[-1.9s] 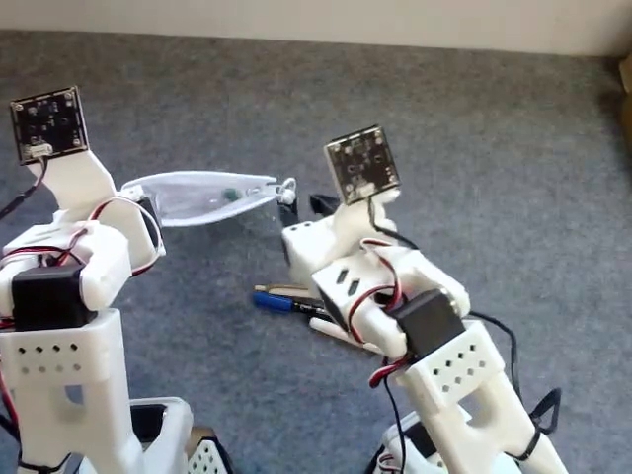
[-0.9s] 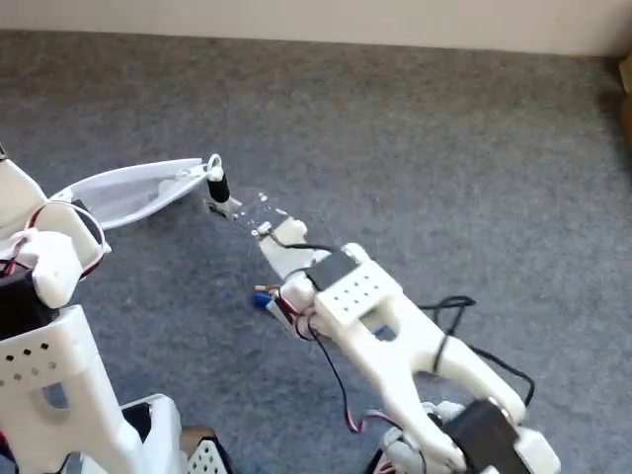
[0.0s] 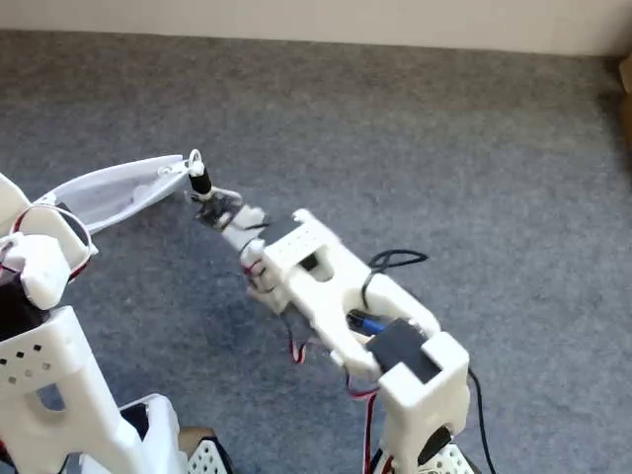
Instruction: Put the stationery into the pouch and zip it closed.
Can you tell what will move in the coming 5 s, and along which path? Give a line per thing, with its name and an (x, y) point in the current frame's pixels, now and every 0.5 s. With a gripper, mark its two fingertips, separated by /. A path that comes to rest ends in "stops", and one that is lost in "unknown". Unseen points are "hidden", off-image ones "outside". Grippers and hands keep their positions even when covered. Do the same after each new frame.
translucent white zipper pouch: (117, 193) (117, 193) (120, 192) (163, 189) (219, 196) (201, 194) (199, 193) (188, 193) stops
tan pen: hidden (322, 299) (322, 255) (342, 207) (350, 197) (368, 244) (370, 258) (370, 286) (371, 281) (375, 270) (371, 244)
blue marker: (320, 312) (327, 309) (333, 277) (351, 232) (352, 224) (381, 291) (407, 336) stops
left gripper: (44, 213)/(54, 209) (44, 213)/(54, 209) (47, 211)/(57, 207) (93, 201)/(103, 199) (145, 199)/(155, 199) (126, 199)/(136, 197) (124, 199)/(134, 197) (113, 199)/(122, 197) stops
right gripper: (279, 309)/(298, 284) (290, 294)/(299, 282) (305, 242)/(316, 233) (322, 190)/(335, 182) (328, 176)/(347, 170) (354, 203)/(366, 199) (352, 222)/(369, 215) (352, 261)/(380, 250) (348, 254)/(375, 244) (353, 243)/(364, 237) (346, 203)/(357, 199)

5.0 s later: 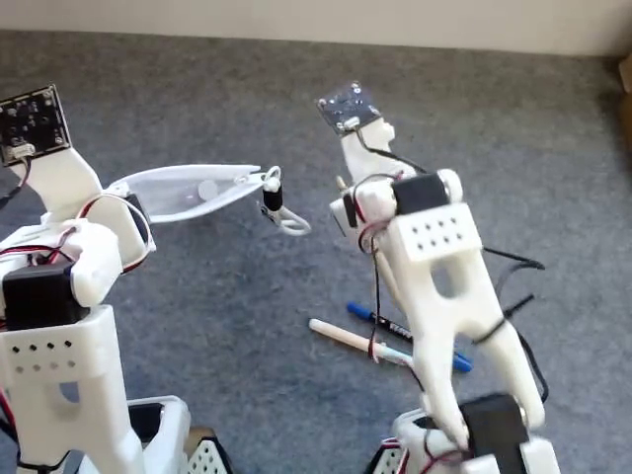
tan pen: (371, 244) (309, 225) (236, 192) (203, 150) (192, 144) (187, 138) (195, 164) (210, 194) (215, 192) stops
right gripper: (346, 203)/(357, 199) (283, 200)/(301, 194) (215, 187)/(235, 170) (182, 147)/(207, 134) (172, 136)/(201, 123) (172, 120)/(198, 111) (177, 145)/(202, 134) (179, 161)/(211, 133) (195, 170)/(228, 143) (259, 224)/(294, 203) (311, 277)/(346, 259)

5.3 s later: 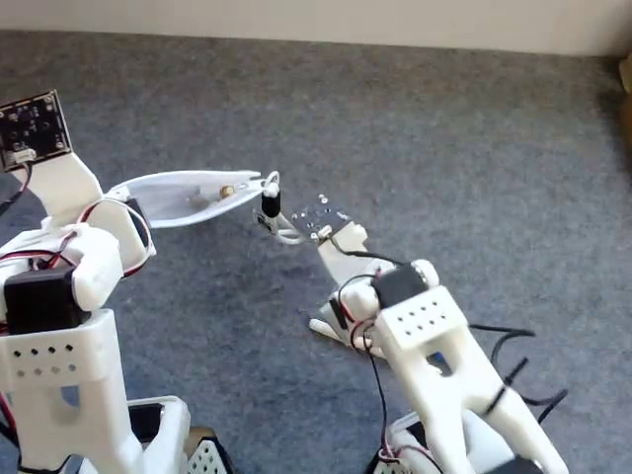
blue marker: (408, 336) (408, 337) hidden hidden (342, 278) (271, 220) (233, 154) (219, 140) (199, 167) (192, 185) (191, 205)
right gripper: (333, 308)/(365, 287) (355, 326)/(377, 305) (359, 316)/(375, 301) (353, 295)/(365, 286) (312, 248)/(327, 239) (251, 179)/(272, 171) (237, 112)/(264, 109) (230, 109)/(259, 106) (206, 136)/(231, 132) (193, 152)/(222, 140) (189, 183)/(227, 159)

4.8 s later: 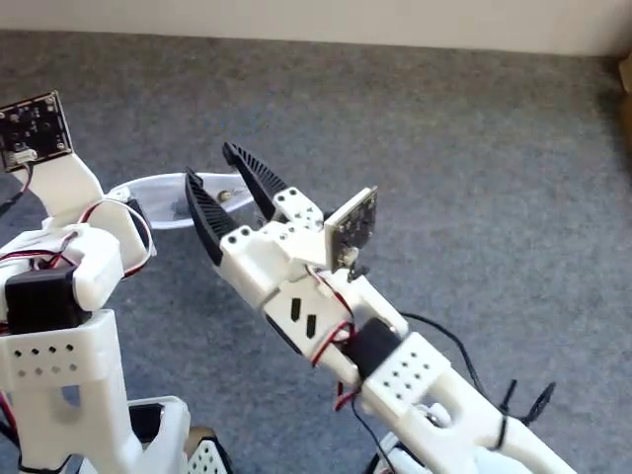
tan pen: (213, 197) (212, 198) hidden (207, 202) (204, 202) (201, 206) stops
right gripper: (188, 168)/(225, 143) (192, 206)/(229, 183) (187, 195)/(204, 186) (180, 188)/(188, 183) (179, 203)/(190, 196) (179, 218)/(189, 212) (172, 215)/(181, 210) (175, 212)/(184, 208) (226, 231)/(235, 225) (292, 307)/(304, 296) (318, 340)/(336, 321)

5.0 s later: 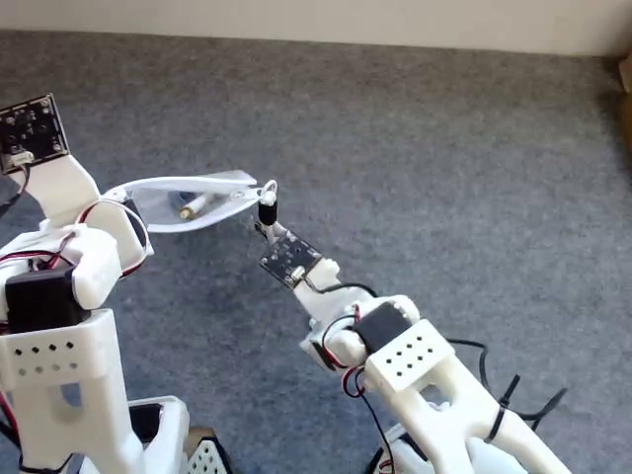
blue marker: (182, 199) (182, 199) (182, 199) (182, 199) (182, 199) (182, 199) (182, 199) (182, 199) (178, 201) (168, 204) (161, 207)
pastel pink and blue pen: hidden hidden (355, 357) (330, 339) (307, 298) (301, 283) (289, 223) (241, 178) (199, 173) (181, 196) (182, 202)
right gripper: (318, 340)/(336, 321) (325, 340)/(337, 324) (324, 338)/(334, 327) (300, 300)/(319, 293) (284, 257)/(304, 250) (277, 241)/(299, 234) (273, 181)/(299, 174) (231, 150)/(261, 141) (194, 151)/(221, 144) (187, 179)/(214, 174) (176, 195)/(210, 180)

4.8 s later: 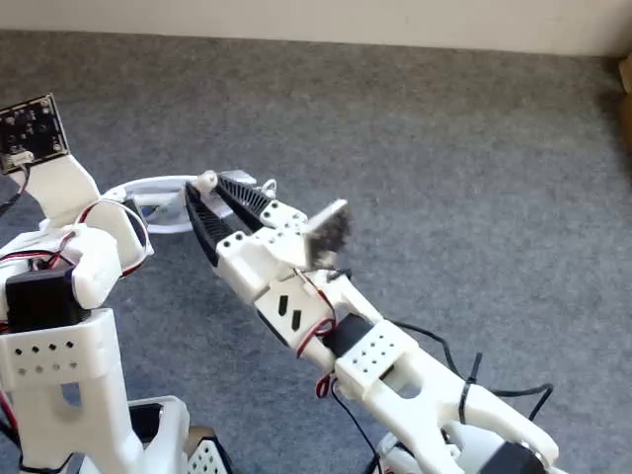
right gripper: (187, 183)/(214, 177) (161, 213)/(203, 186) (181, 209)/(203, 193) (186, 232)/(195, 227) (187, 222)/(195, 218) (208, 220)/(216, 216) (254, 235)/(261, 232) (274, 255)/(286, 246) (262, 251)/(301, 232) (245, 216)/(286, 199) (250, 206)/(281, 196)

